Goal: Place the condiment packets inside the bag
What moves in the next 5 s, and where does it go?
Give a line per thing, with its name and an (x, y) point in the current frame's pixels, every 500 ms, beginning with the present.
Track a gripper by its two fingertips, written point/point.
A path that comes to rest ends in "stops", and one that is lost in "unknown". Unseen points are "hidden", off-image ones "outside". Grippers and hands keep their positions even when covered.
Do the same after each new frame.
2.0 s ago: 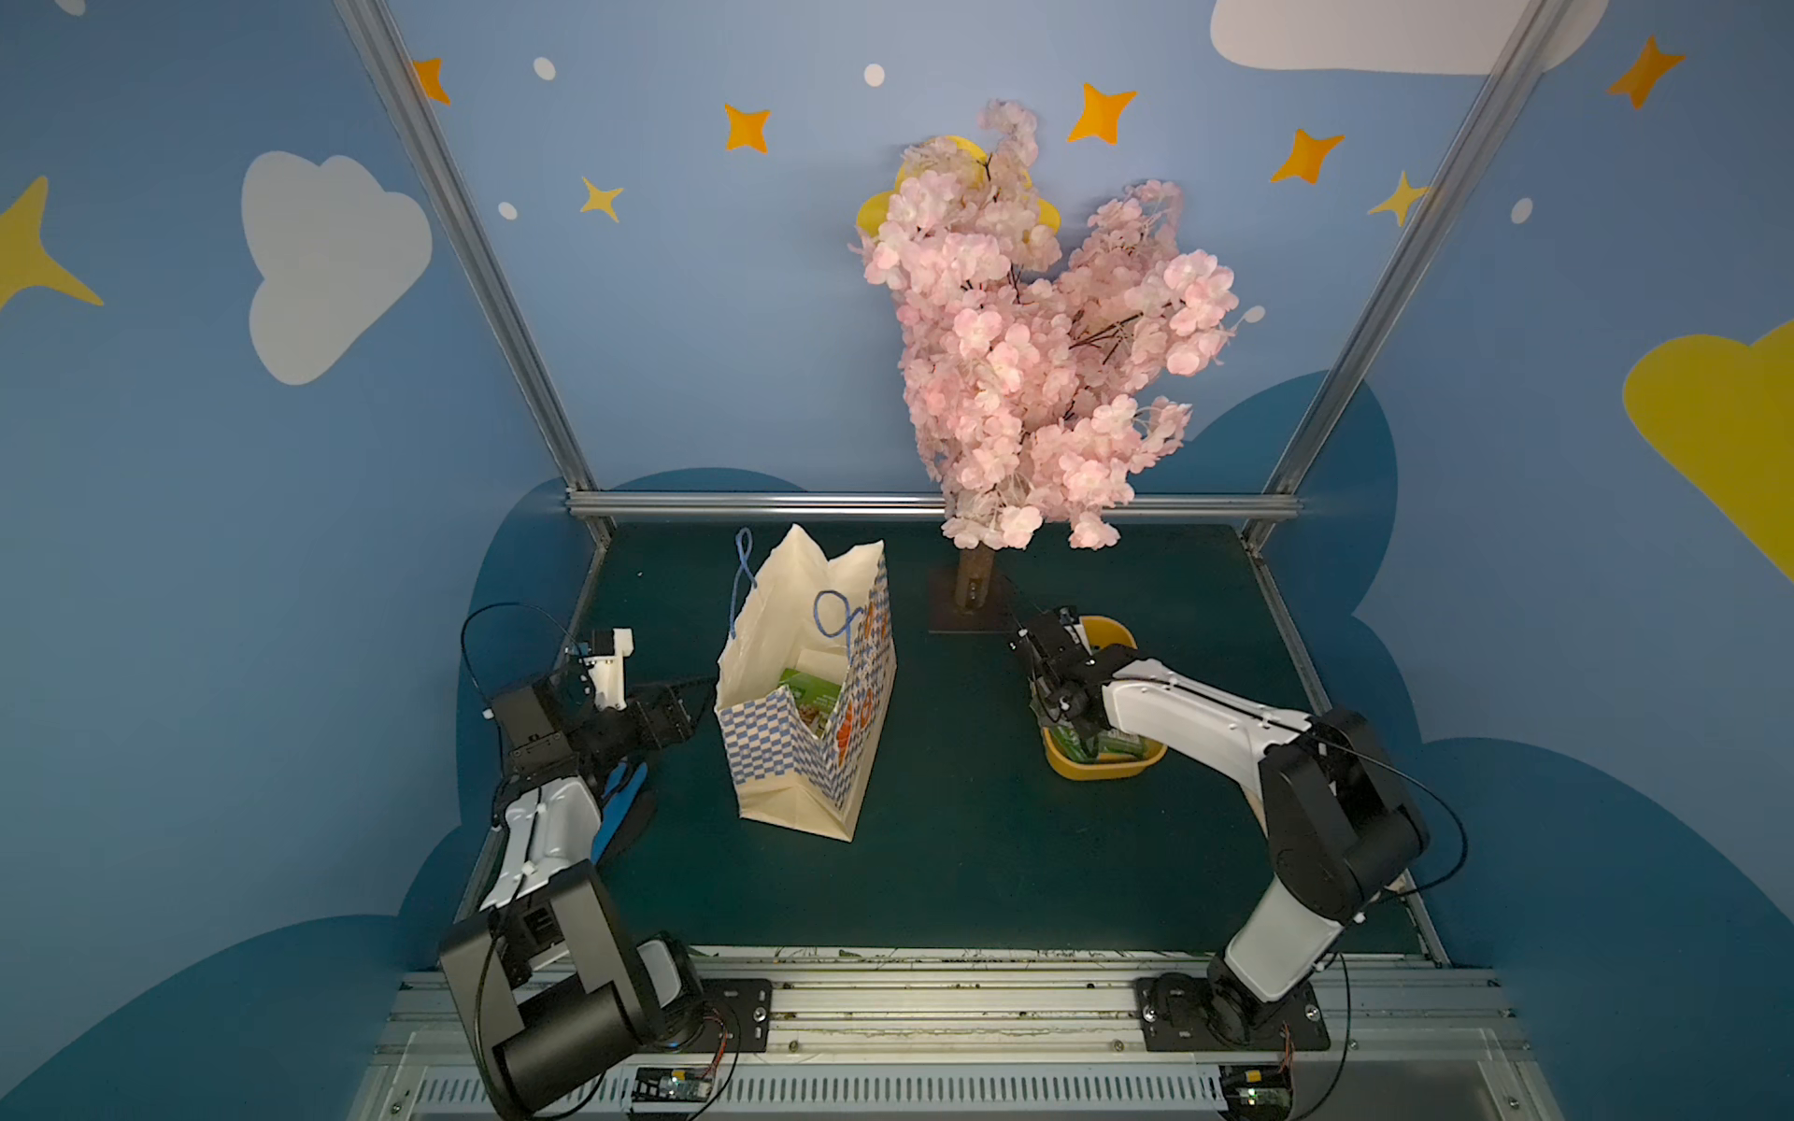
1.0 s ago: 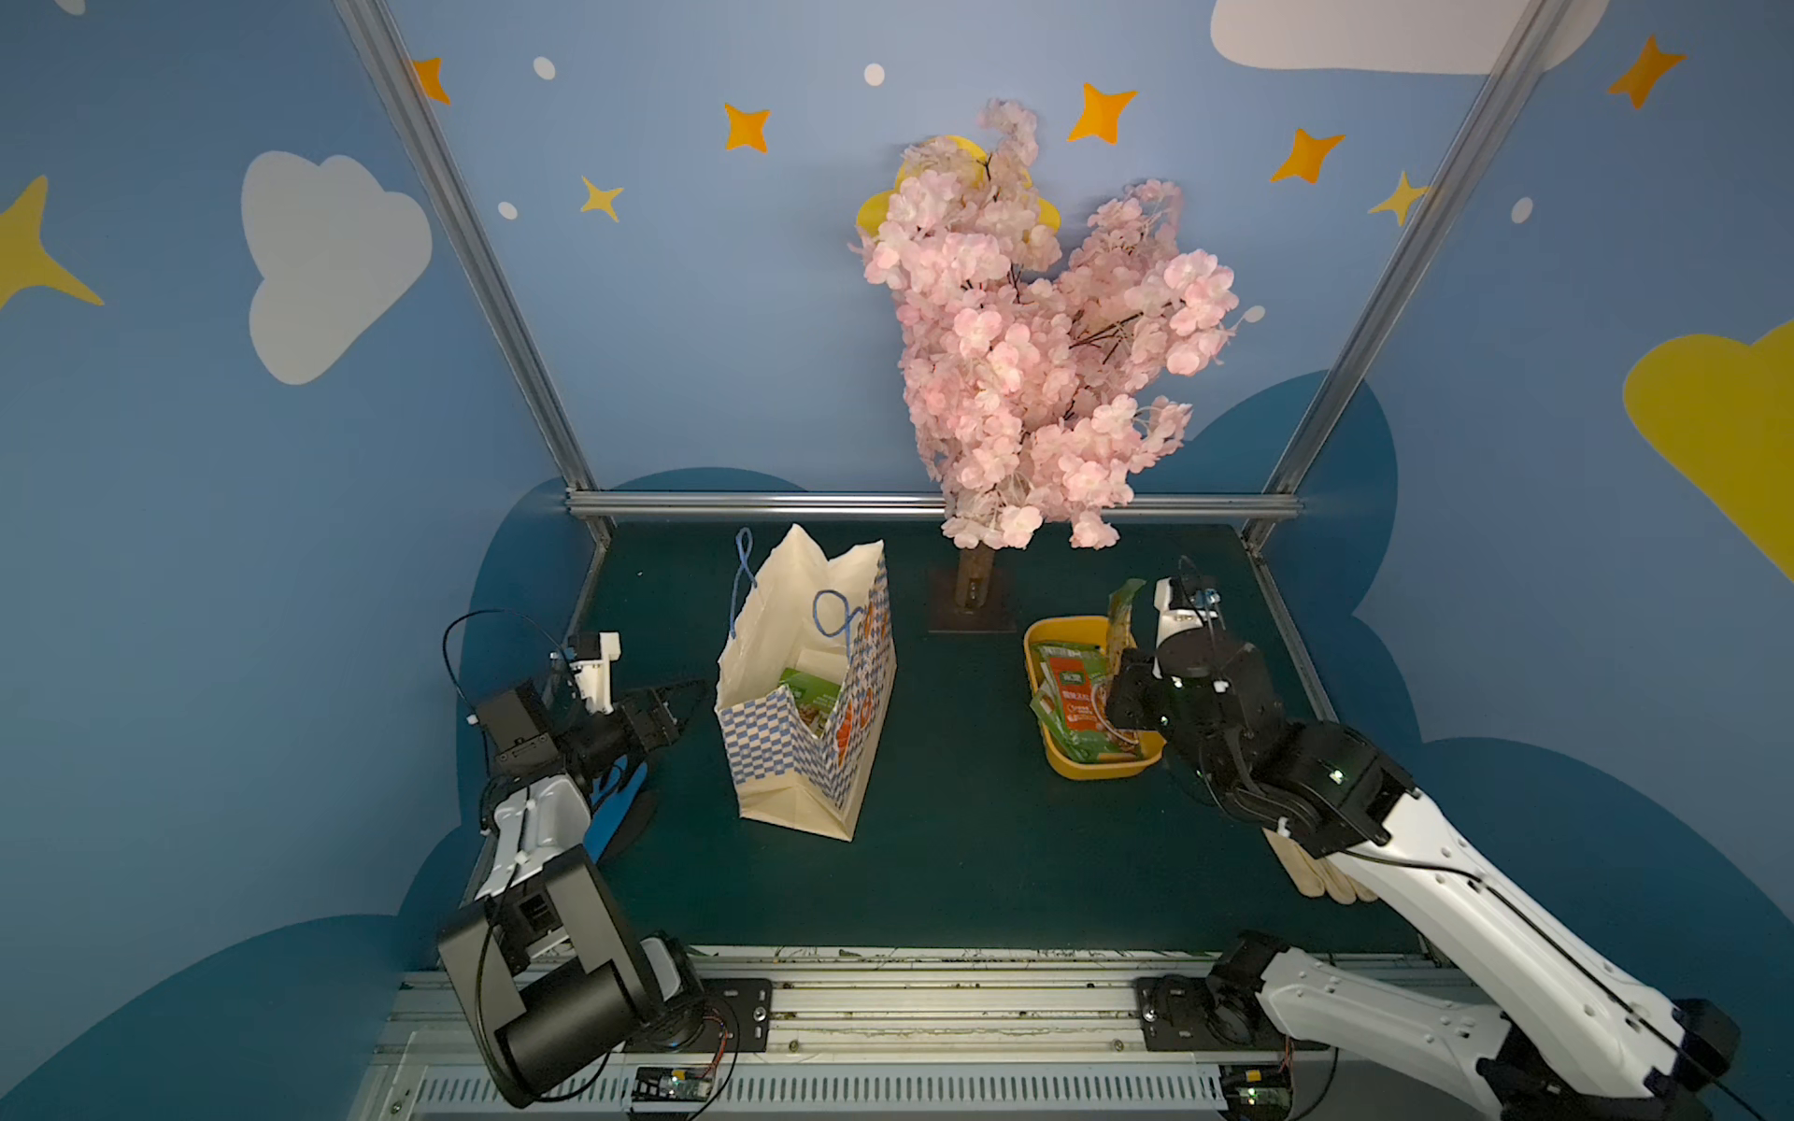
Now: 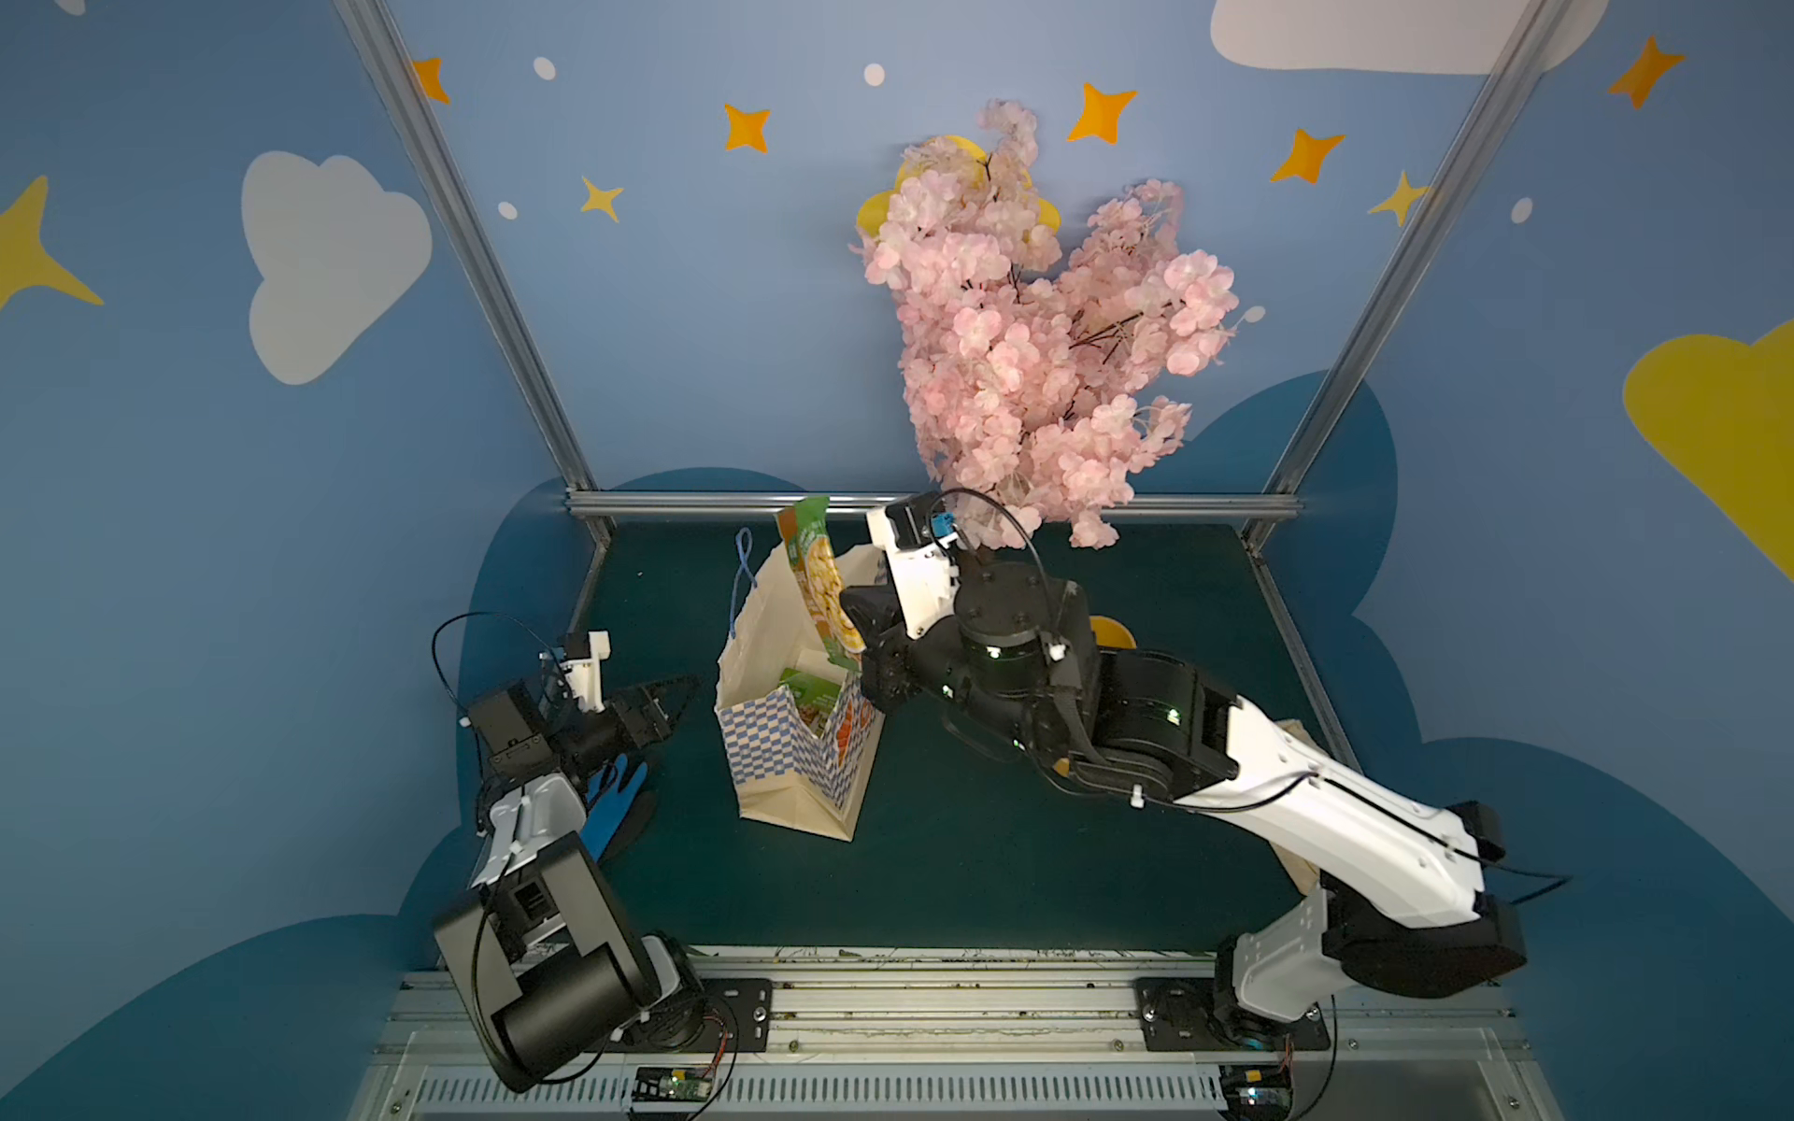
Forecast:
green and cream condiment packet: (818, 580) (762, 580) (807, 628) (809, 664) (810, 701) stops
yellow and green condiment packet: hidden hidden hidden hidden (1082, 709) (1082, 709) (1082, 709) (1082, 709) (1082, 690) (1082, 650) (1029, 647)
right gripper: (841, 605)/(844, 597) (776, 605)/(782, 597) (793, 619)/(824, 608) (925, 650)/(953, 640) (1057, 681)/(1082, 673) (1034, 703)/(1068, 701) (1018, 723)/(1054, 715) (1018, 729)/(1046, 720) (1040, 710)/(1053, 705) (1076, 678)/(1085, 673) (1032, 660)/(1040, 654)

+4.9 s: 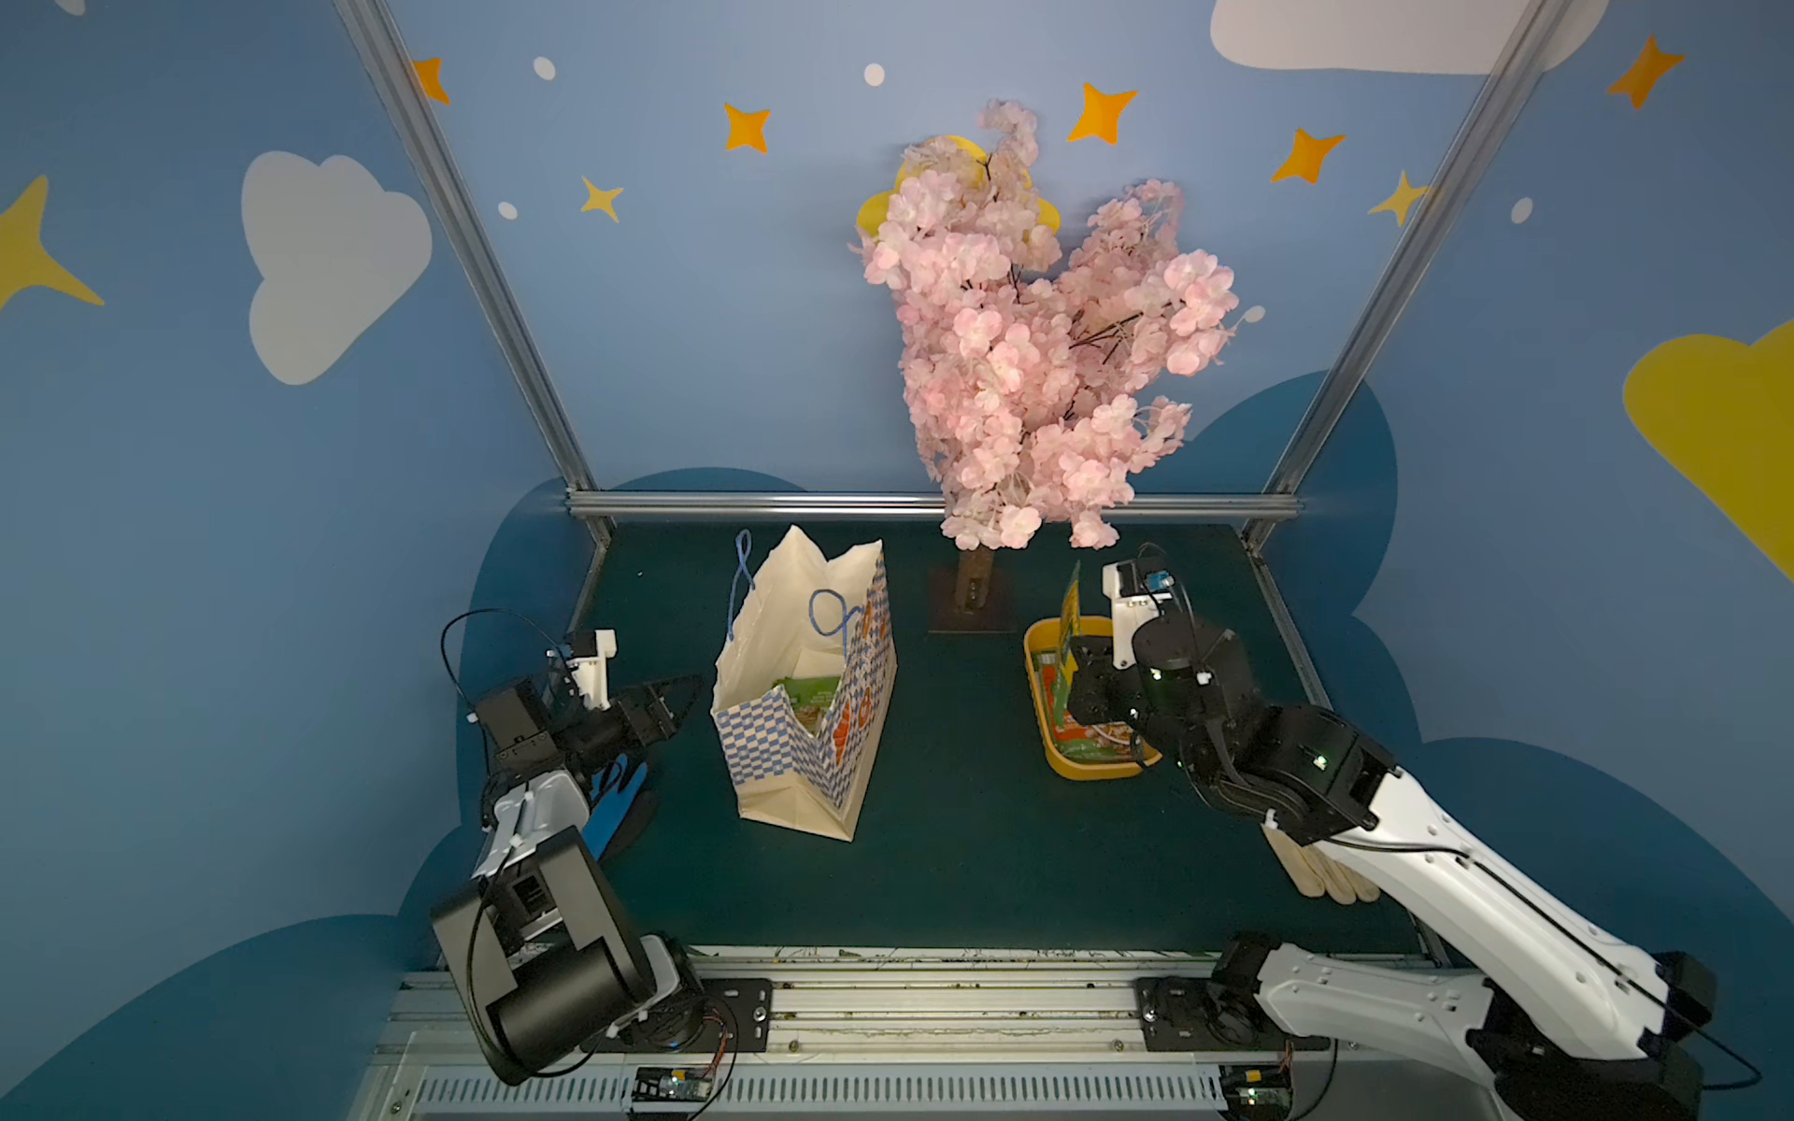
yellow and green condiment packet: (1068, 642) (922, 659) (772, 652) (782, 614) (800, 635) (805, 672) (810, 703) stops
right gripper: (1068, 656)/(1076, 650) (933, 671)/(939, 663) (792, 669)/(797, 660) (782, 622)/(791, 614) (804, 609)/(832, 601) (944, 636)/(973, 629) (1065, 661)/(1096, 656) (1065, 679)/(1098, 682) (1057, 688)/(1095, 702) stops

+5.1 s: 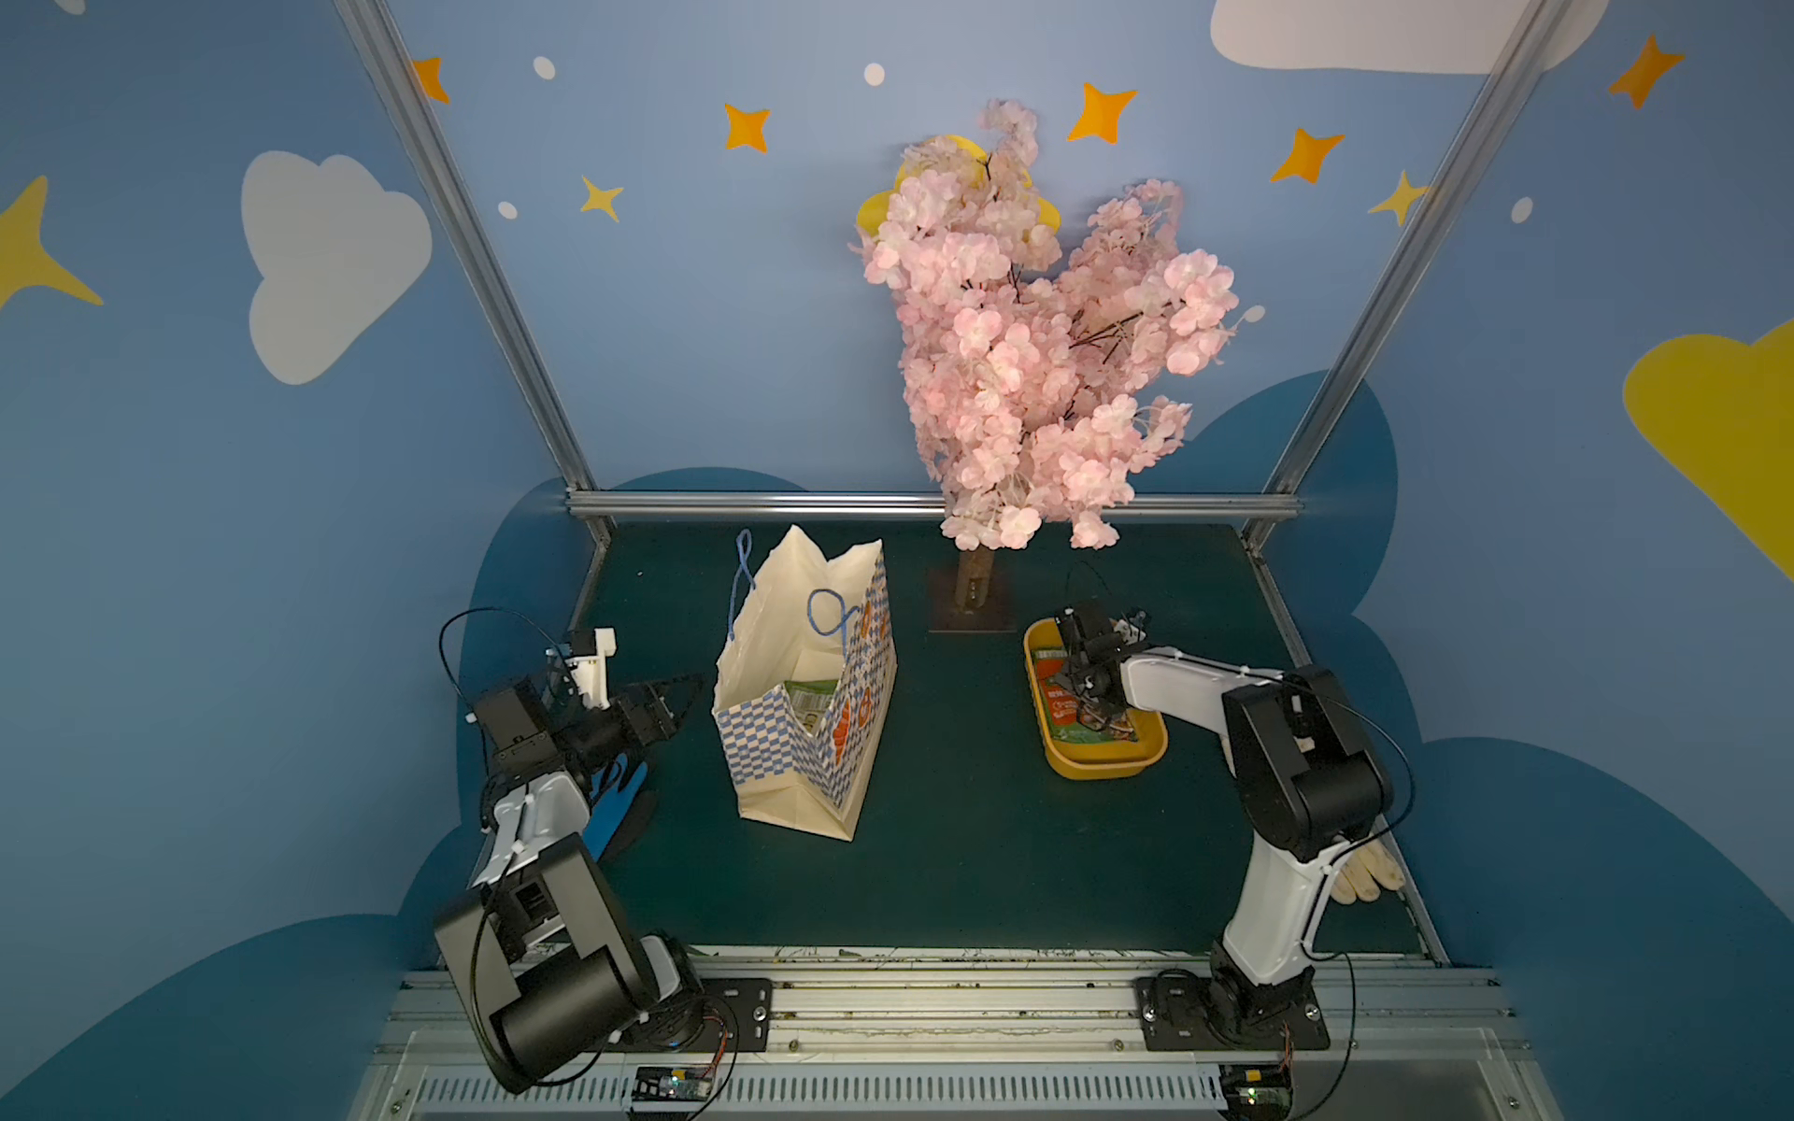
orange and green condiment packet: (1085, 695) (1071, 698) (1071, 698) (1071, 698) (1059, 674) (1054, 676) (1054, 681) (1051, 667) (1043, 633) stops
right gripper: (1074, 692)/(1096, 717) (1057, 656)/(1088, 692) (1055, 670)/(1085, 709) (1054, 684)/(1082, 726) (1056, 665)/(1077, 702) (1048, 666)/(1070, 702) (1042, 673)/(1066, 708) (1038, 671)/(1060, 700) (1018, 633)/(1040, 664) (998, 638)/(1024, 664) (964, 641)/(991, 660)

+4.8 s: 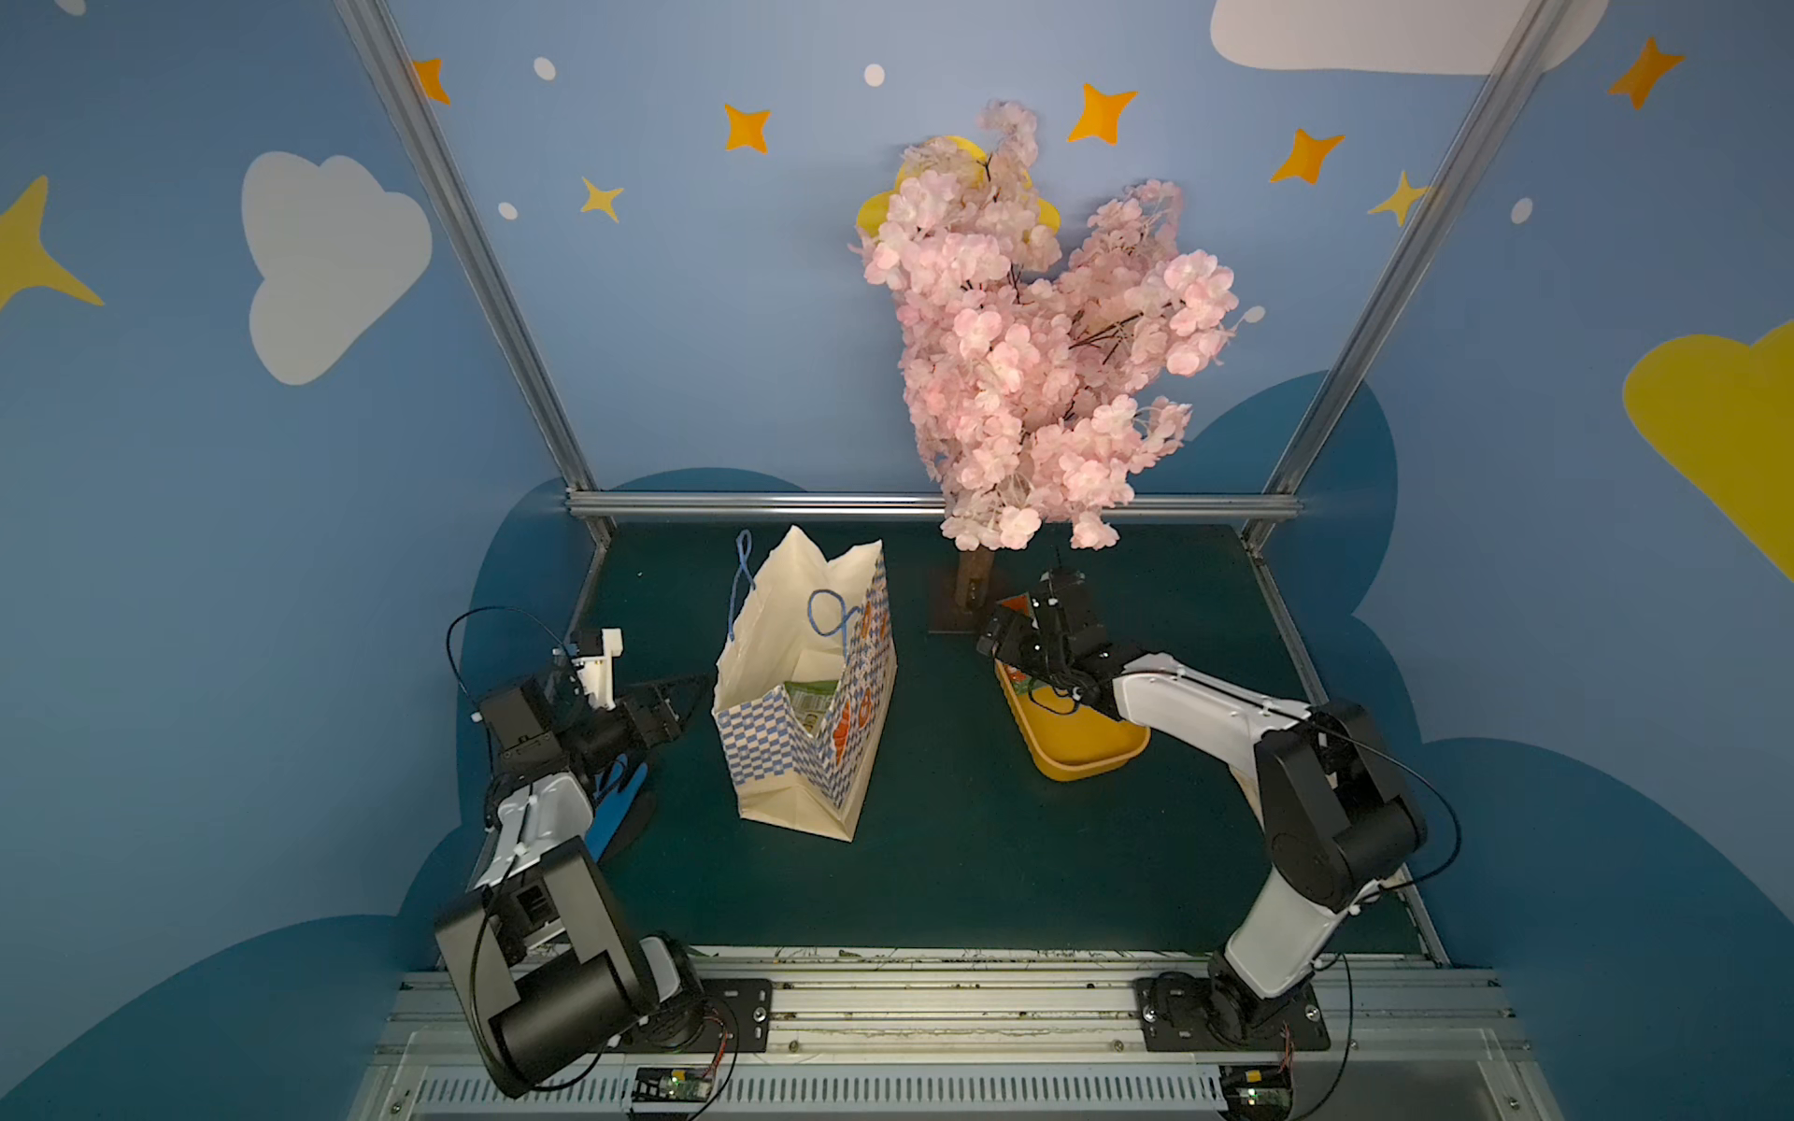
right gripper: (981, 642)/(1009, 659) (939, 640)/(965, 663) (919, 639)/(945, 667) (917, 639)/(945, 664) (933, 650)/(967, 678) (987, 670)/(1012, 687) (990, 664)/(1018, 684) (990, 654)/(1016, 675) (1006, 641)/(1030, 664) (1046, 624)/(1070, 648) (1056, 625)/(1084, 654)

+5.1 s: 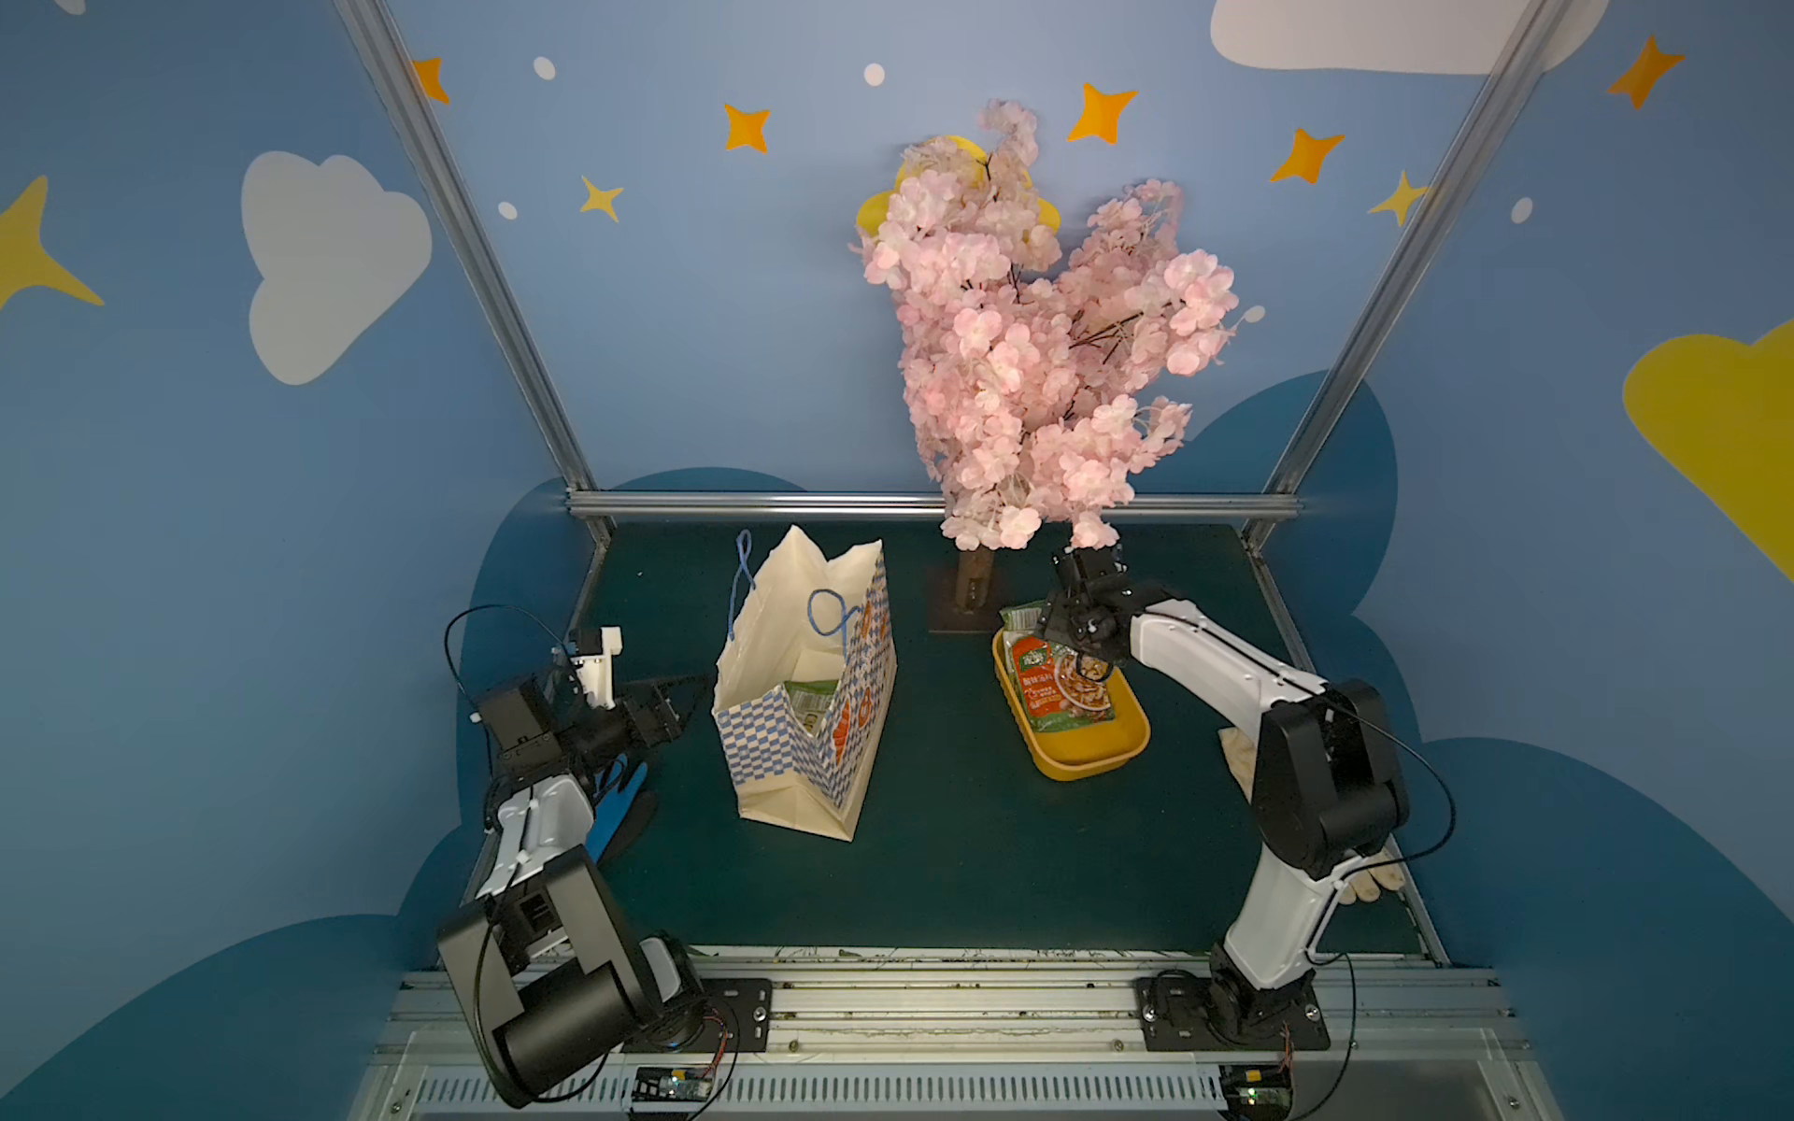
orange and green condiment packet: (1060, 675) (1060, 675) (1060, 675) (1061, 678) (1065, 689) (1065, 689) (1065, 689) (1060, 684) (1040, 650) (1020, 661) (1020, 667)
right gripper: (1048, 631)/(1079, 661) (1020, 642)/(1057, 670) (1012, 633)/(1051, 664) (1016, 635)/(1053, 665) (1028, 641)/(1063, 669) (1050, 636)/(1081, 667) (1051, 684)/(1090, 715) (1037, 684)/(1076, 715) (1037, 673)/(1057, 695) (1026, 659)/(1034, 675) (1026, 650)/(1034, 667)

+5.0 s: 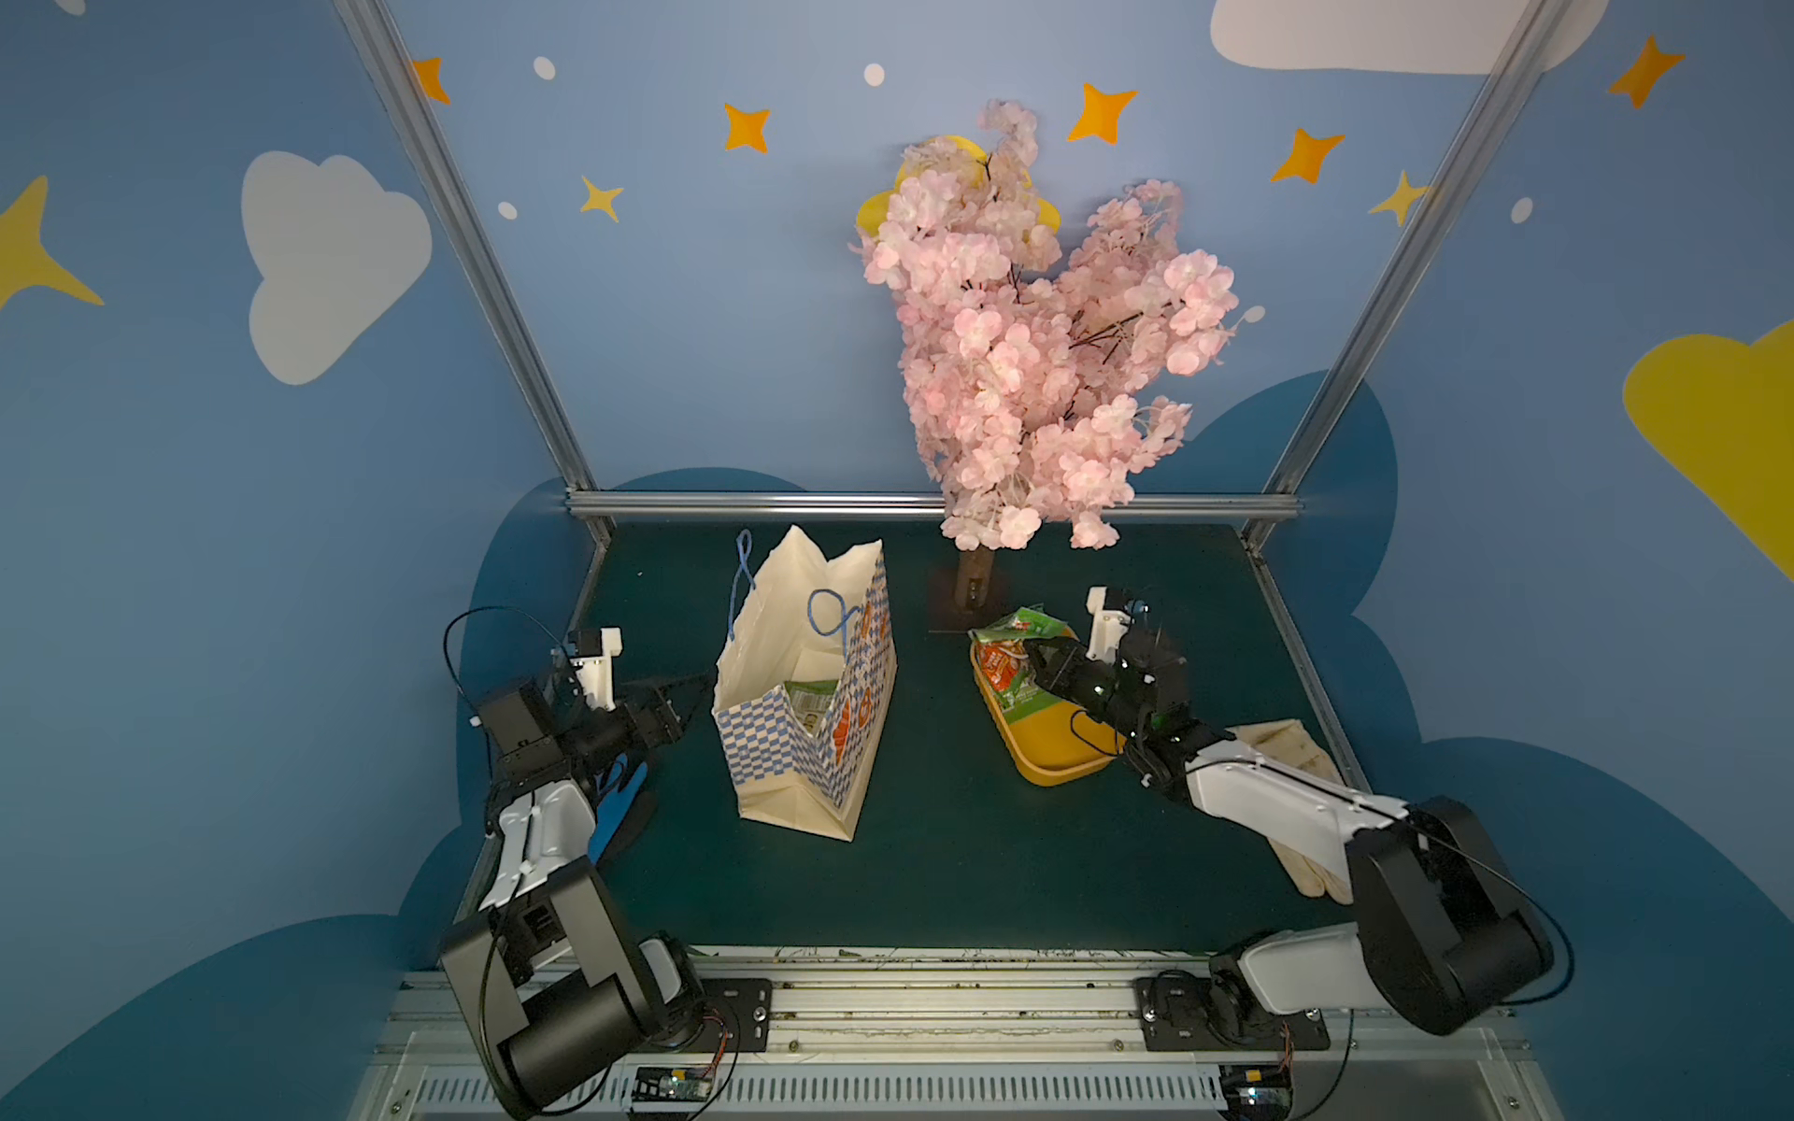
orange and green condiment packet: (1020, 667) (908, 703) (860, 630) (812, 556) (788, 555) (804, 681) stops
right gripper: (1026, 650)/(1034, 667) (945, 678)/(950, 692) (886, 609)/(893, 622) (828, 540)/(836, 552) (799, 532)/(821, 549) (844, 538)/(872, 552) (1004, 622)/(1032, 625) (961, 646)/(992, 669) (942, 648)/(973, 674) (956, 654)/(985, 679) (978, 663)/(1005, 686)

